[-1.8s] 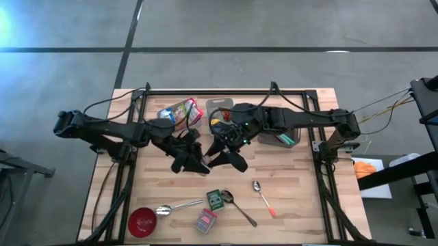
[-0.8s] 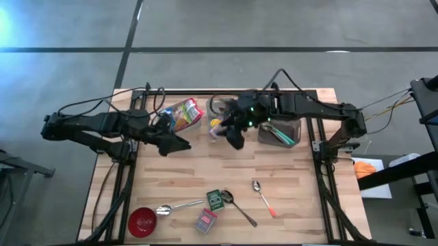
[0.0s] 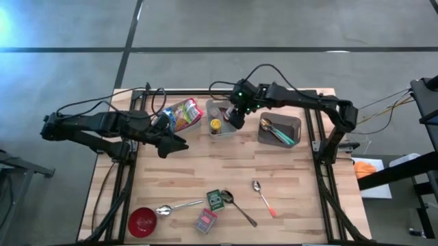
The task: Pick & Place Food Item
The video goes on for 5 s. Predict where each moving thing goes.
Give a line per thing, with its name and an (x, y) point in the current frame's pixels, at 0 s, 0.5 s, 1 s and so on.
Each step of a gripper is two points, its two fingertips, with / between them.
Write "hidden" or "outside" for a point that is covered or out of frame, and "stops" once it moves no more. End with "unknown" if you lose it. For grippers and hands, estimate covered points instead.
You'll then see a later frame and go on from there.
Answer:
clear spice jar: (228, 113) (230, 119) (229, 124) (229, 125) (229, 126) (230, 127) (231, 128) stops
robot's left gripper: (186, 142)/(189, 147) (187, 140)/(189, 146) (187, 140)/(189, 146) (187, 141)/(189, 146) (187, 141)/(190, 147) (187, 141)/(190, 147) (187, 141)/(190, 147) (187, 154)/(192, 159) (190, 174)/(194, 182) (178, 189)/(178, 200) (177, 199)/(176, 211)
robot's right gripper: (230, 115)/(233, 109) (231, 120)/(233, 114) (230, 128)/(231, 121) (230, 130)/(230, 124) (229, 132)/(230, 126) (231, 136)/(232, 127) (231, 134)/(232, 123) (232, 138)/(235, 126) (243, 154)/(244, 141) (254, 157)/(257, 144) (258, 158)/(261, 145)

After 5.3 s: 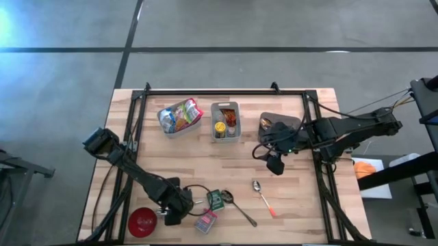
large silver spoon: (177, 207) (179, 204) (190, 191) (205, 173) (204, 175) (204, 177) (206, 177) (217, 168) (236, 147) (256, 126) (265, 125)
robot's left gripper: (177, 200)/(177, 211) (177, 206)/(177, 206) (193, 190)/(193, 190) (208, 174)/(208, 174) (206, 178)/(206, 178) (206, 179)/(206, 179) (209, 177)/(209, 178) (216, 165)/(215, 167) (209, 138)/(207, 140) (196, 131)/(194, 134) (196, 131)/(195, 134)
robot's right gripper: (258, 158)/(261, 145) (258, 158)/(261, 146) (254, 167)/(253, 152) (240, 175)/(234, 160) (229, 175)/(222, 161) (226, 170)/(223, 164) (225, 167)/(225, 167) (232, 168)/(232, 168) (248, 161)/(248, 161) (271, 136)/(271, 136) (279, 138)/(279, 138)

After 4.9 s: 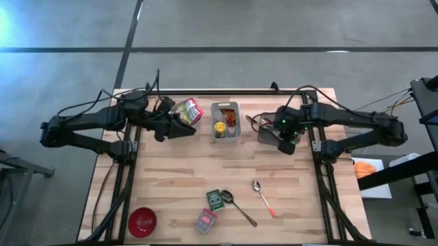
large silver spoon: (263, 125) (272, 127) stops
robot's left gripper: (196, 131)/(195, 134) (196, 131)/(195, 134) (196, 132)/(194, 135) (196, 132)/(195, 135) (196, 132)/(195, 135) (196, 132)/(195, 135) (193, 145)/(195, 145) (197, 176)/(200, 180) (194, 176)/(199, 180) (195, 162)/(198, 167) (190, 160)/(193, 166)
robot's right gripper: (279, 137)/(279, 137) (285, 137)/(285, 137) (289, 140)/(289, 140) (289, 142)/(289, 142) (287, 144)/(287, 144) (285, 144)/(287, 142) (280, 141)/(286, 135) (273, 137)/(277, 130) (270, 165)/(275, 158) (266, 189)/(270, 186) (259, 200)/(263, 197)

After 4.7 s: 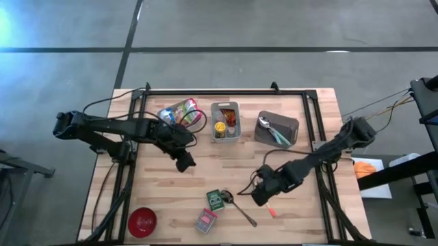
orange-handled spoon: (264, 197) (264, 197) (264, 197) (264, 197) (264, 187) (271, 148) (273, 128) (274, 131) stops
robot's right gripper: (263, 193)/(267, 190) (257, 197)/(262, 194) (260, 195)/(264, 192) (262, 194)/(262, 194) (262, 187)/(262, 187) (271, 148)/(271, 148) (270, 121)/(270, 121) (272, 128)/(272, 128) (272, 131)/(272, 131) (271, 131)/(271, 131) (269, 133)/(271, 132)

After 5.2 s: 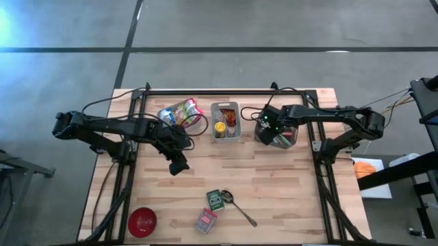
robot's left gripper: (186, 162)/(189, 169) (184, 164)/(187, 169) (192, 174)/(196, 179) (199, 197)/(205, 202) (196, 208)/(207, 213) (195, 202)/(207, 208) (202, 202)/(213, 205) (208, 212)/(219, 216) (207, 211)/(218, 215) (207, 210)/(219, 213) (201, 213)/(218, 221)
robot's right gripper: (268, 134)/(272, 131) (263, 133)/(269, 129) (258, 138)/(264, 133) (257, 144)/(262, 138) (257, 154)/(261, 148) (257, 156)/(261, 149) stops

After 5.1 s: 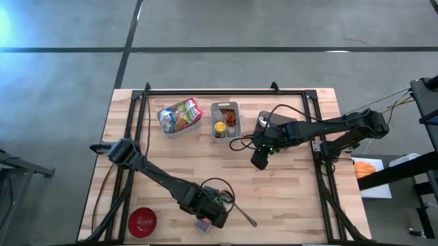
pink and gray spice tin: (206, 221) (209, 222) (208, 221) (207, 221) (206, 222) (207, 227) (211, 223) (209, 215) (208, 209) (207, 203) (207, 204)
robot's left gripper: (201, 214)/(217, 221) (202, 218)/(218, 225) (201, 218)/(216, 226) (199, 217)/(214, 224) (200, 217)/(212, 223) (204, 222)/(213, 231) (209, 215)/(216, 226) (210, 209)/(212, 220) (211, 195)/(210, 205) (210, 197)/(209, 206) (209, 199)/(207, 207)
robot's right gripper: (254, 155)/(258, 149) (254, 155)/(258, 149) (253, 155)/(256, 148) (253, 155)/(256, 148) (253, 155)/(256, 148) (253, 155)/(256, 148) (245, 154)/(248, 147) (234, 172)/(232, 163) (236, 192)/(229, 180) (225, 204)/(217, 192) (223, 203)/(216, 191)

